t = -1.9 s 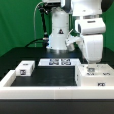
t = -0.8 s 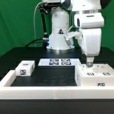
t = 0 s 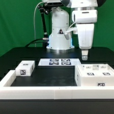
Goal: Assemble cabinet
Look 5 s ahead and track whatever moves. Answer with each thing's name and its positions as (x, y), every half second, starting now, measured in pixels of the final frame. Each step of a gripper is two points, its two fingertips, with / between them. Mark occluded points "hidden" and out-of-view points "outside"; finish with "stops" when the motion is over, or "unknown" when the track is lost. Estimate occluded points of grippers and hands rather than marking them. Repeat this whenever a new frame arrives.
gripper: (85, 59)/(83, 53) (82, 60)/(91, 55) (80, 61)/(95, 57) (82, 60)/(102, 57) (83, 60)/(104, 58) (81, 63)/(102, 61) (79, 67)/(100, 65) (82, 68)/(102, 66) (79, 70)/(100, 69) (80, 73)/(100, 71) (79, 74)/(99, 73)

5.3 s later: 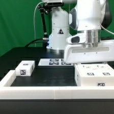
white cabinet with two doors: (95, 76) (95, 76) (95, 76) (95, 76) (95, 76) (95, 74) (95, 72) (95, 70) (95, 69) (94, 66) (93, 65)
gripper: (80, 74)/(100, 73) (80, 75)/(100, 73) (79, 75)/(99, 73) (86, 75)/(93, 74) (86, 75)/(91, 74) (87, 71)/(91, 70) (87, 65)/(92, 65) (87, 61)/(91, 61) (88, 54)/(93, 54) (89, 50)/(93, 49) (90, 46)/(94, 46)

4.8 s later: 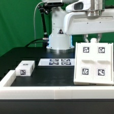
white cabinet with two doors: (94, 64) (93, 65) (93, 66) (93, 67) stops
gripper: (90, 46)/(94, 46) (90, 46)/(94, 46) (90, 44)/(94, 44) (88, 45)/(97, 44) (82, 45)/(103, 43) (66, 47)/(87, 45) (35, 50)/(55, 49) (34, 50)/(55, 49) (24, 54)/(45, 52) (18, 57)/(38, 54) (16, 61)/(36, 58)

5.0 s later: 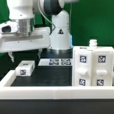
white rectangular block with markers: (25, 68) (25, 68) (25, 68) (25, 69) (30, 59) (37, 48) (57, 32) (78, 33) (78, 34) (87, 35) (95, 35)
gripper: (16, 61)/(36, 58) (14, 65)/(33, 63) (14, 69)/(33, 66) (16, 69)/(31, 67) (18, 68)/(31, 66) (28, 47)/(42, 45) (48, 30)/(64, 29) (68, 31)/(85, 31) (68, 32)/(85, 31) (81, 29)/(99, 29) (85, 33)/(104, 33)

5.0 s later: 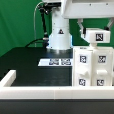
white cabinet with two doors: (93, 67) (93, 67) (93, 68) (94, 68) (94, 68) (94, 68) (95, 68) (97, 68) (99, 68) (99, 68) (100, 68)
white rectangular block with markers: (95, 35) (96, 37) (96, 39) (97, 41) (97, 41) (96, 41) (96, 42) (98, 42) (99, 42) (100, 42) (101, 42)
gripper: (85, 33)/(104, 33) (85, 34)/(104, 33) (85, 36)/(104, 36) (86, 40)/(105, 39) (86, 40)/(105, 39) (86, 39)/(105, 39) (86, 39)/(106, 39) (87, 39)/(106, 40) (90, 39)/(105, 41) (94, 38)/(104, 41) (98, 38)/(101, 41)

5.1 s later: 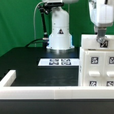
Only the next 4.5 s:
white rectangular block with markers: (102, 42) (100, 42) (99, 42) stops
gripper: (98, 38)/(101, 41) (100, 37)/(103, 42) (101, 34)/(106, 38) (98, 34)/(113, 37) (94, 34)/outside (92, 35)/outside (92, 36)/outside (96, 37)/outside (97, 38)/(111, 35) (100, 40)/(105, 36)

